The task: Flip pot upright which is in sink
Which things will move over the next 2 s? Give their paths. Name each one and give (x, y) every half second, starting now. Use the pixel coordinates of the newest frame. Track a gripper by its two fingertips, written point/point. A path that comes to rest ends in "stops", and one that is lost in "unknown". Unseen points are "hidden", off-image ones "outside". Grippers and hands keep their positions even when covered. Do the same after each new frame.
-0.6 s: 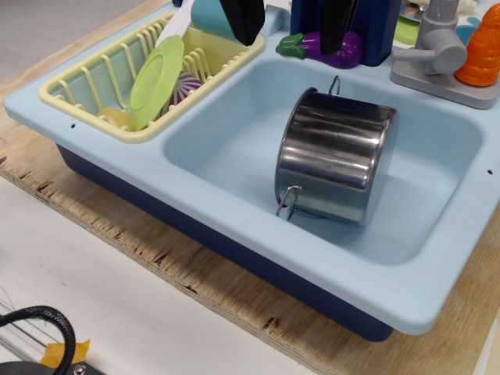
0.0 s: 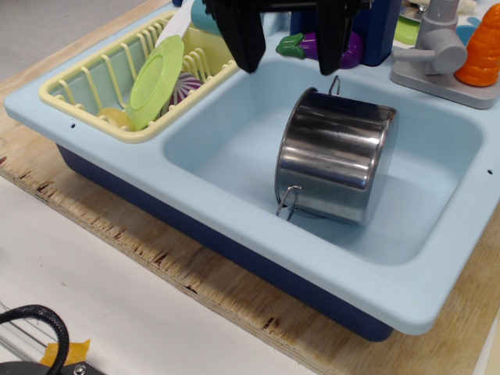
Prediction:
black robot gripper: (251, 72)/(327, 74) (248, 110)/(322, 92) (257, 130)/(320, 99) (296, 137)/(351, 114) (318, 133)/(358, 129)

